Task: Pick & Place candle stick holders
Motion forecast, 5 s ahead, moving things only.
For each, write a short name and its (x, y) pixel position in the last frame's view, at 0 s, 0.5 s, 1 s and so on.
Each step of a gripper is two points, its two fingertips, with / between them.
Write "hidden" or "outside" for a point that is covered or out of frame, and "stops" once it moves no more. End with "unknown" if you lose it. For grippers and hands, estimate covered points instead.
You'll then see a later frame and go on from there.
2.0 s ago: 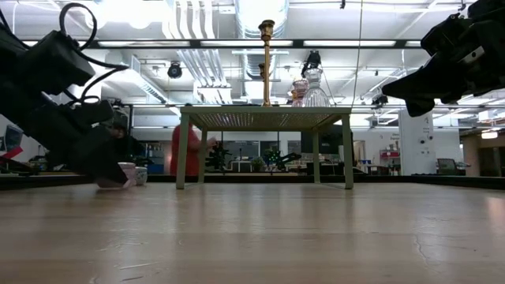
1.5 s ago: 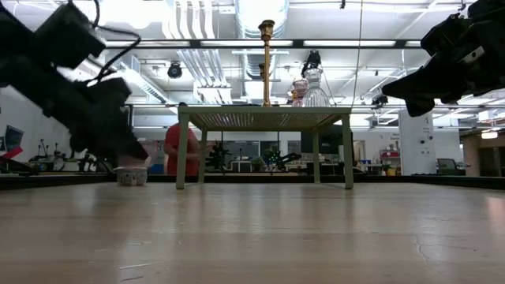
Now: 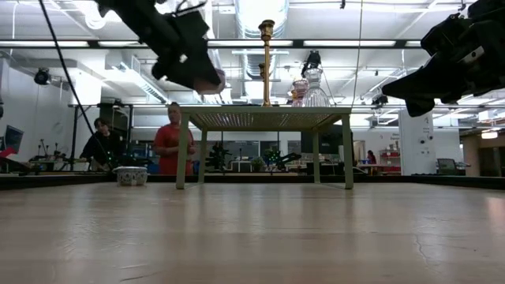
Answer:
pink round candle holder: (209, 81) (225, 97) (225, 101) stops
robot's left gripper: (202, 76)/(216, 67) (225, 94)/(241, 89) (222, 93)/(240, 88) (223, 88)/(240, 83) (197, 73)/(214, 75) (162, 87)/(180, 87) (124, 118)/(148, 121) (117, 141)/(143, 140) (125, 145)/(150, 145) (120, 167)/(145, 170) (122, 168)/(143, 172)

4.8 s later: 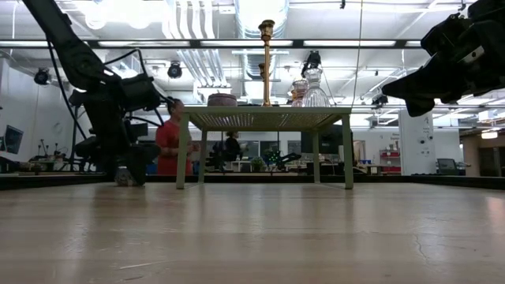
white patterned candle holder: (129, 176) (132, 167) (147, 137) (173, 97) (205, 92) (219, 96) hidden hidden hidden hidden hidden
robot's left gripper: (120, 170)/(143, 174) (126, 162)/(147, 166) (133, 138)/(152, 139) (166, 94)/(183, 91) (205, 93)/(221, 86) (214, 106)/(231, 100) (218, 104)/(234, 98) (215, 105)/(232, 101) (214, 103)/(230, 100) (212, 93)/(228, 89) (182, 93)/(198, 93)

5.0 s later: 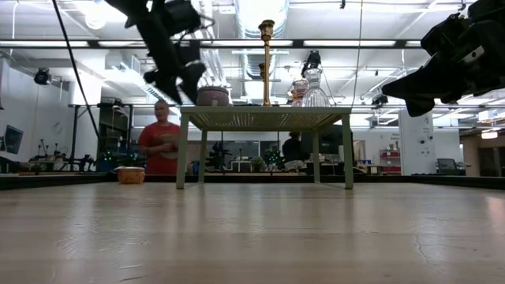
robot's left gripper: (182, 93)/(198, 93) (150, 125)/(168, 127) (127, 143)/(146, 147) (126, 151)/(147, 153) (126, 156)/(148, 156) (125, 157)/(147, 157) (127, 163)/(149, 164) (129, 155)/(150, 157) (123, 162)/(144, 165) (122, 166)/(143, 169) (128, 158)/(147, 162)

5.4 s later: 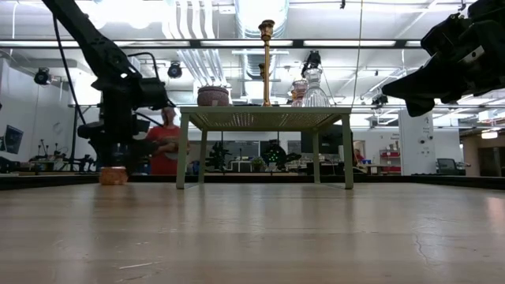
orange woven candle holder: (114, 176) (104, 176) (104, 177) (104, 177) (104, 177) (104, 177) (104, 177) (104, 177) (105, 176) (111, 170) (135, 150)
robot's left gripper: (111, 158)/(131, 165) (103, 163)/(123, 170) (111, 170)/(131, 173) (113, 144)/(133, 143) (105, 141)/(129, 140) (85, 154)/(110, 153) (93, 160)/(119, 160) (94, 166)/(120, 166) (96, 165)/(116, 166) (101, 163)/(121, 162) (125, 140)/(145, 137)

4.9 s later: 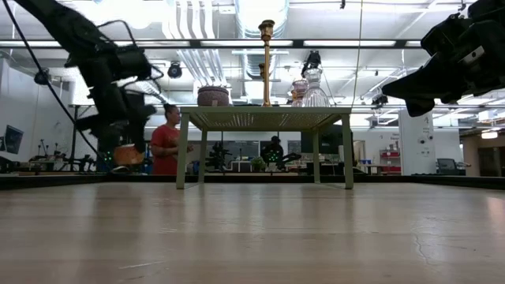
orange woven candle holder: (129, 155) (160, 132) (191, 110) hidden hidden hidden hidden hidden hidden hidden hidden
robot's left gripper: (118, 147)/(138, 145) (151, 111)/(169, 106) (186, 103)/(203, 97) (210, 109)/(226, 103) (218, 109)/(233, 100) (218, 109)/(233, 101) (217, 110)/(235, 100) (218, 96)/(236, 88) (211, 56)/(224, 43) (176, 86)/(189, 61) (156, 133)/(171, 105)

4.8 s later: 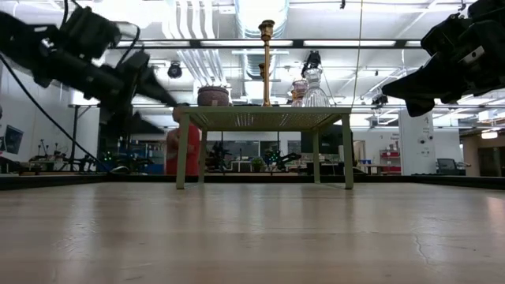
robot's left gripper: (166, 114)/(179, 86) (155, 135)/(169, 109) (166, 114)/(169, 106) (157, 72)/(157, 71) (127, 51)/(125, 50) (101, 17)/(99, 16) (100, 23)/(97, 21) stops
robot's right gripper: (382, 91)/(382, 91) (382, 91)/(382, 91) (382, 91)/(382, 91) (382, 91)/(382, 91) (382, 91)/(382, 91) (382, 91)/(382, 91) (383, 91)/(383, 91) (381, 86)/(381, 86) (390, 49)/(390, 49) (401, 46)/(401, 46) (399, 50)/(399, 50)

